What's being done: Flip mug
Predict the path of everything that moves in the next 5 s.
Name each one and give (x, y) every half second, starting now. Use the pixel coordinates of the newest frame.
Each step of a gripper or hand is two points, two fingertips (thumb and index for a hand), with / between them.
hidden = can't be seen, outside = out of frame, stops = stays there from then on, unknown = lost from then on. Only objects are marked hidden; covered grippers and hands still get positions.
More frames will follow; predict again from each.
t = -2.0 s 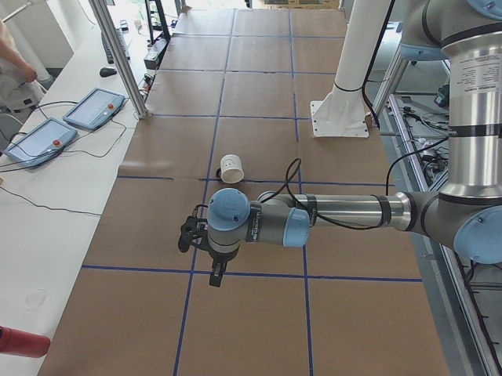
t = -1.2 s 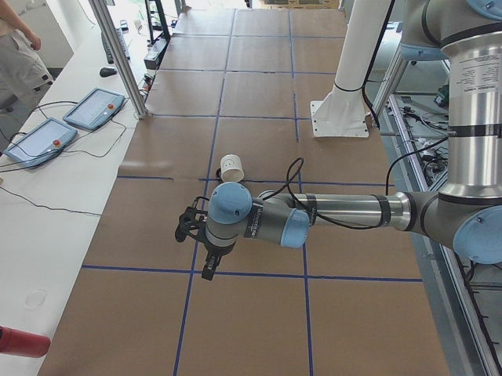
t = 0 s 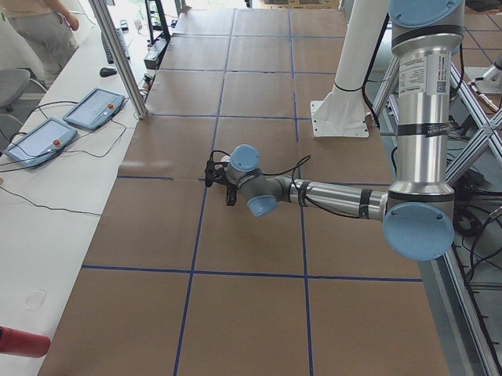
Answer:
white mug with black handle: (231, 168) (231, 168) (231, 168) (231, 168) (229, 166) (228, 163) (223, 148) (223, 133) (227, 123) (237, 117) (242, 115)
black robot gripper: (230, 205)/(231, 202) (227, 194)/(228, 189) (226, 184)/(226, 177) (231, 175)/(231, 168) (231, 170)/(231, 164) (229, 164)/(229, 160) (224, 149)/(224, 145) (222, 132)/(222, 128) (226, 117)/(227, 113) (235, 110)/(237, 106) (240, 108)/(243, 103)
human hand on the left: (77, 25)/(74, 31) (84, 22)/(81, 27) (90, 13)/(89, 19) outside outside outside outside (81, 9)/(79, 14) (61, 19)/(60, 26) (36, 27)/(36, 34) (31, 27)/(31, 34)

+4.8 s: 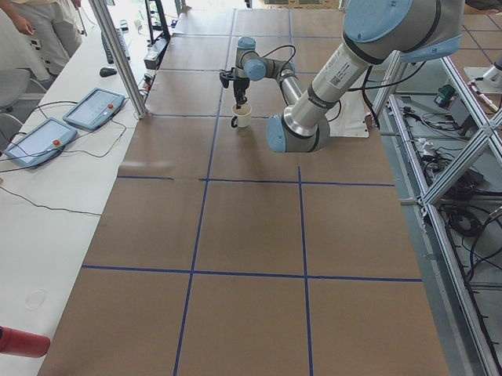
black robot gripper: (238, 108)/(241, 103) (242, 108)/(245, 103) (242, 110)/(246, 104) (226, 141)/(230, 137) (211, 173)/(214, 169) (204, 208)/(207, 204) (211, 250)/(213, 245) (217, 282)/(219, 277) (216, 280)/(217, 275) stops
human hand on the left: (31, 27)/(31, 34) outside outside outside outside (62, 26)/(61, 32) (62, 35)/(61, 41) (61, 43)/(61, 49) (60, 50)/(60, 56) (39, 58)/(40, 64) (26, 57)/(26, 64)

